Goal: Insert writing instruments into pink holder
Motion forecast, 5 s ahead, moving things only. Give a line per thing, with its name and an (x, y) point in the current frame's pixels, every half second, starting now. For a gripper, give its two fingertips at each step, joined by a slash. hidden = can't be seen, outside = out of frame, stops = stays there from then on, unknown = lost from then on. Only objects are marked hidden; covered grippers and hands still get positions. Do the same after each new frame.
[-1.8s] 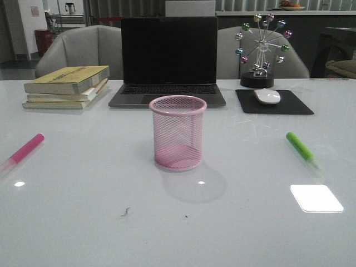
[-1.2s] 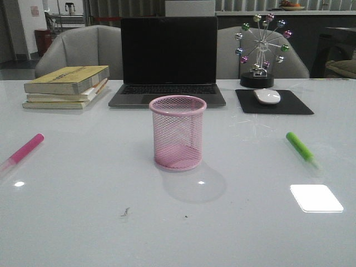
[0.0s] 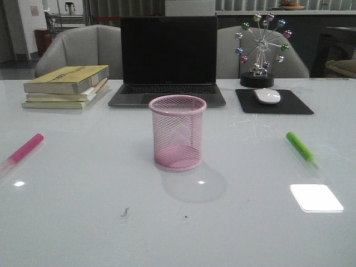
green highlighter pen: (304, 151) (304, 151) (304, 151) (304, 151) (304, 151) (304, 151) (304, 151) (304, 151) (304, 151) (289, 120) (264, 82)
robot's right gripper: outside outside outside outside outside outside (309, 104)/(339, 102) (293, 143)/(322, 143) (285, 148)/(312, 149) (285, 144)/(299, 145) (250, 72)/(263, 74)

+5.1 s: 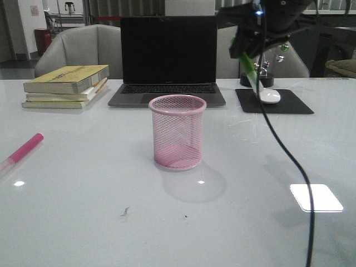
green highlighter pen: (247, 65) (200, 72) (173, 86) (179, 113) (179, 121) stops
robot's left gripper: outside outside outside outside outside outside outside outside outside/(19, 81) (9, 126)/(32, 127) (18, 153)/(40, 153)
robot's right gripper: (235, 57)/(249, 58) (162, 58)/(177, 58) (160, 70)/(175, 68) (154, 55)/(182, 53) outside outside outside outside outside outside outside

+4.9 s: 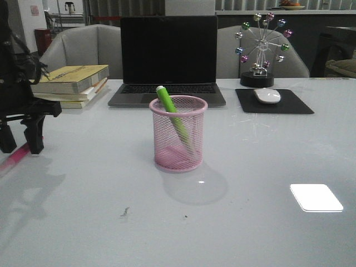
pink highlighter pen: (21, 154) (33, 154) (74, 96) (116, 37) (157, 38) (184, 81) (179, 123) (173, 126) stops
robot's left gripper: (15, 150)/(37, 150) (38, 153)/(49, 154) (72, 115)/(82, 115) (117, 23)/(127, 23) (163, 0)/outside (184, 58)/(196, 57) (180, 55)/(210, 52) outside outside outside outside

